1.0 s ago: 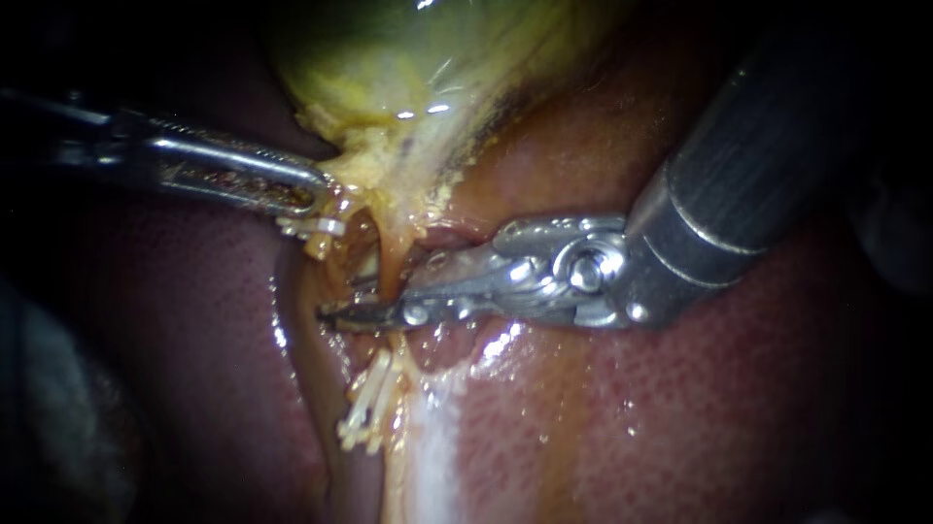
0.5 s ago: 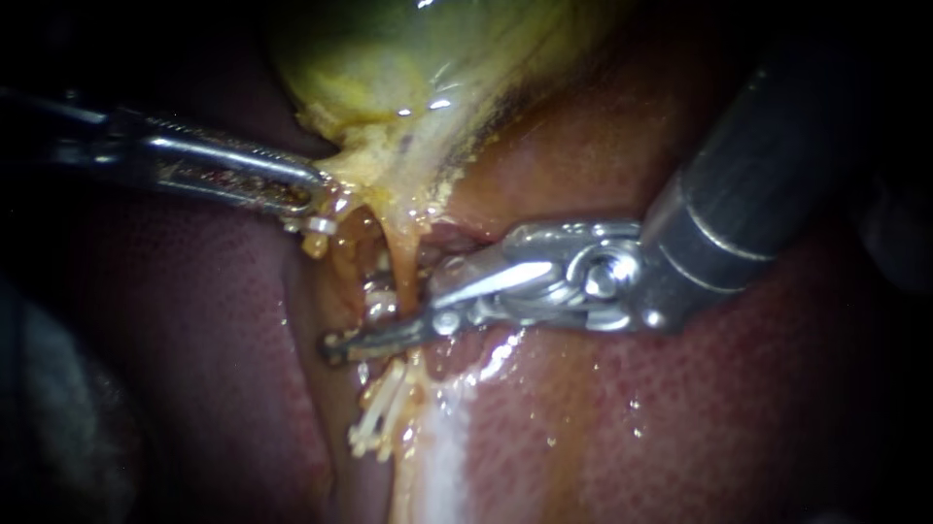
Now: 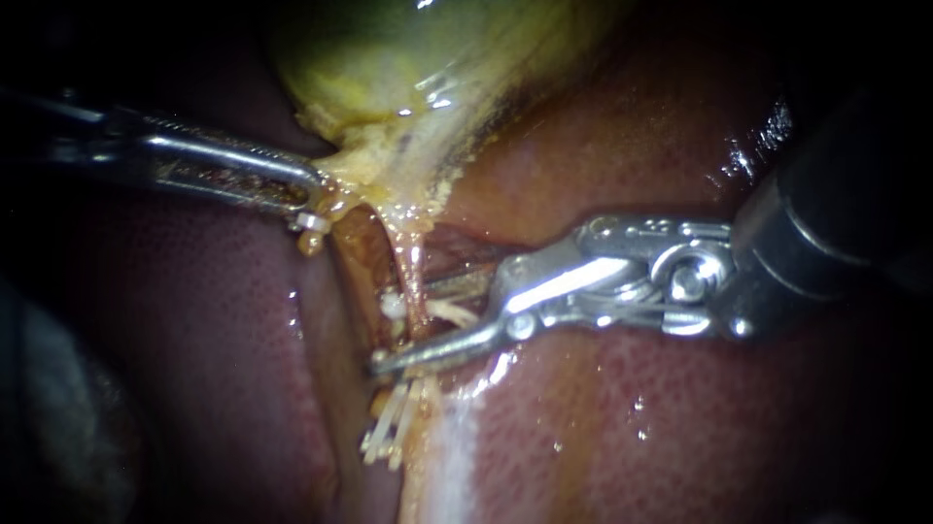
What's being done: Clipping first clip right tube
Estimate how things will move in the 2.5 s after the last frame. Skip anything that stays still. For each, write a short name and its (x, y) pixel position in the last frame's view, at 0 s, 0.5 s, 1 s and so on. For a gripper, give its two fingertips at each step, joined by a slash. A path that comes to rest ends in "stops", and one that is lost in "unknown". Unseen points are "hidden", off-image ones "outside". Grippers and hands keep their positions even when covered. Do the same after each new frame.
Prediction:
white surgical clip: (424, 327) (406, 361) (387, 395) (374, 414) (365, 410) (363, 403)
thin orange tissue tube: (418, 335) (407, 340) (396, 346) (388, 349) stops
right gripper: (372, 368)/(383, 303) (352, 406)/(360, 336) (333, 444)/(336, 370) (319, 462)/(320, 393) (310, 437)/(312, 403) (308, 421)/(306, 405)

